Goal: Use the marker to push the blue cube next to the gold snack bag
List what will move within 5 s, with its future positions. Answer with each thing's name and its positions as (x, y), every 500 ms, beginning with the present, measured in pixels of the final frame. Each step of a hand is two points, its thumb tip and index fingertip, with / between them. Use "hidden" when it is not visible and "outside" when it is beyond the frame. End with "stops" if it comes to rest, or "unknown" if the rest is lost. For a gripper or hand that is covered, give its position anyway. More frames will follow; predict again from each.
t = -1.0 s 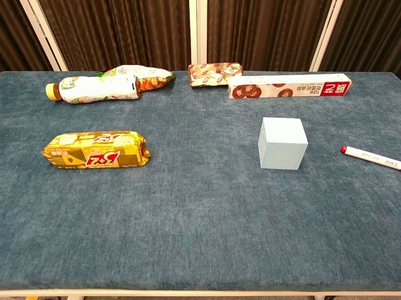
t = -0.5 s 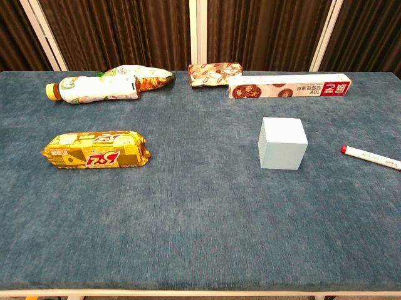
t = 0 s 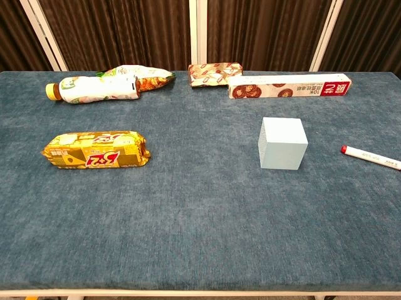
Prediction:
white marker with red cap: (380, 160) (380, 160) (380, 160) (380, 160) (380, 160) (380, 157) (381, 153) (383, 138) (383, 134) (361, 138) (337, 142)
five-fingered robot hand: outside outside outside (399, 164)/(398, 148) (398, 168)/(397, 153) (395, 167)/(395, 156) (395, 164)/(395, 154) (399, 147)/(398, 137) (400, 140)/(396, 130) (377, 144)/(371, 133) (351, 147)/(345, 136)

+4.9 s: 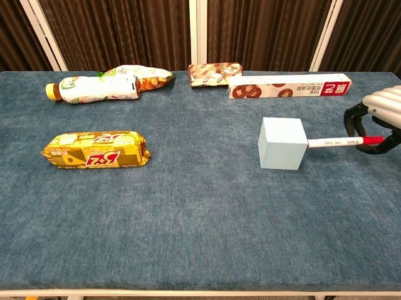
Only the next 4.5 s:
white marker with red cap: (343, 142) (310, 142) (323, 142) (282, 142) (275, 141) (244, 144) (242, 141) (297, 143) (319, 142) (316, 141)
light blue cube: (283, 143) (256, 144) (257, 144) (223, 144) (206, 145) (187, 145) (170, 145) stops
five-fingered robot hand: (358, 147)/(352, 136) (325, 148)/(319, 136) (337, 147)/(331, 136) (298, 147)/(292, 136) (292, 146)/(285, 135) (262, 147)/(256, 137) (260, 145)/(253, 134) (314, 148)/(308, 137) (335, 147)/(329, 136) (331, 137)/(332, 121)

